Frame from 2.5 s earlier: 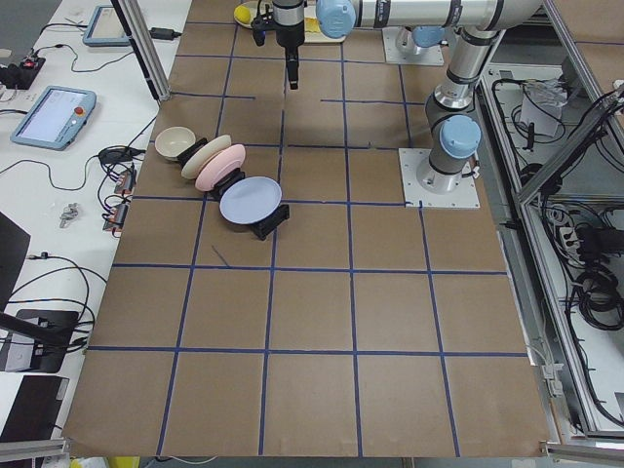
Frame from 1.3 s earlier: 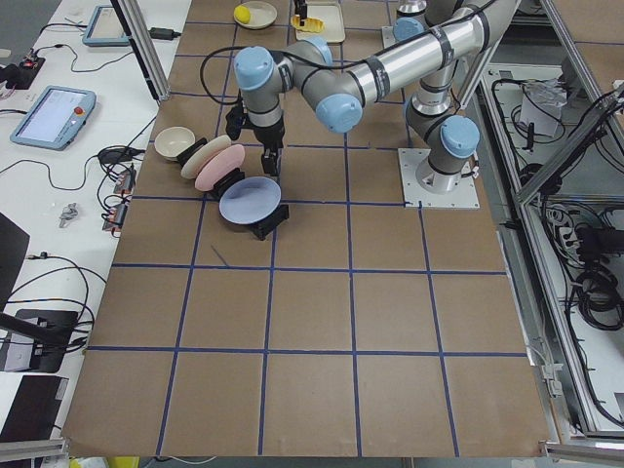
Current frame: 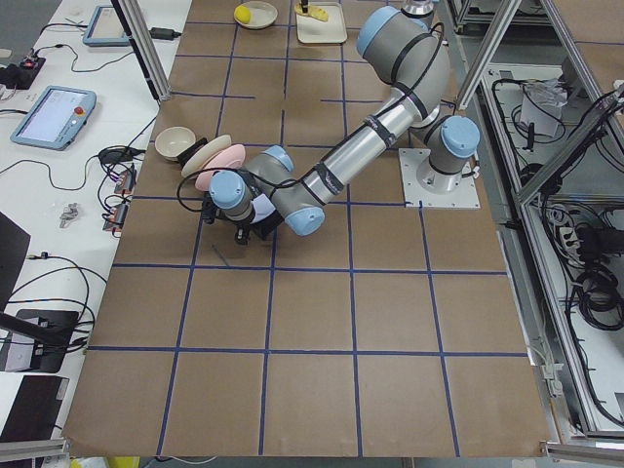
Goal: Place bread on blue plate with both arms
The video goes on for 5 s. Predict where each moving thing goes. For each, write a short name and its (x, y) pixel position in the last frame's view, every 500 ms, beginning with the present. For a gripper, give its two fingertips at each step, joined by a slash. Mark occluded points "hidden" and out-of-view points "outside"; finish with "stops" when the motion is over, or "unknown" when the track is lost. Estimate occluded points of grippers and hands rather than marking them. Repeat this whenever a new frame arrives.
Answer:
blue plate: (251, 200) (250, 200) (249, 199) (254, 192) (278, 162) (282, 125) (281, 91) (281, 88) (282, 89) (282, 94) (282, 95)
yellow bread: (311, 13) (310, 12) (308, 11) (307, 11) (307, 11) (307, 11) (306, 11) (306, 11) (306, 12) (305, 13) (296, 39)
robot's left gripper: (248, 238)/(252, 212) (250, 230)/(252, 216) (248, 223)/(248, 221) (249, 221)/(249, 220) (273, 188)/(273, 186) (285, 136)/(285, 135) (279, 109)/(279, 107) (275, 103)/(275, 102) (278, 102)/(278, 101) (271, 111)/(273, 101) (273, 114)/(274, 93)
robot's right gripper: (306, 14)/(305, 12) (302, 12)/(302, 11) (299, 12)/(299, 9) (300, 13)/(300, 10) (300, 13)/(300, 11) (300, 13)/(300, 11) (299, 13)/(299, 11) (299, 13)/(299, 11) (300, 13)/(300, 11) (299, 14)/(299, 12) (293, 34)/(292, 31)

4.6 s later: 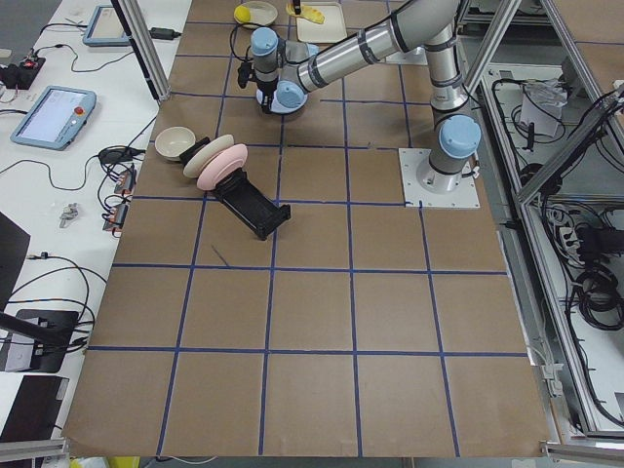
yellow bread: (305, 14) (294, 46) (284, 76) (282, 83) (281, 90) (280, 96) stops
robot's left gripper: (269, 113)/(271, 100) (276, 113)/(277, 92) (290, 97)/(290, 78) (295, 82)/(296, 63) (290, 84)/(290, 64) stops
robot's right gripper: (298, 16)/(298, 13) (290, 41)/(290, 38) (277, 77)/(277, 74) (274, 86)/(273, 75) (272, 77)/(271, 62) (283, 48)/(280, 34) (296, 15)/(295, 1) outside stops

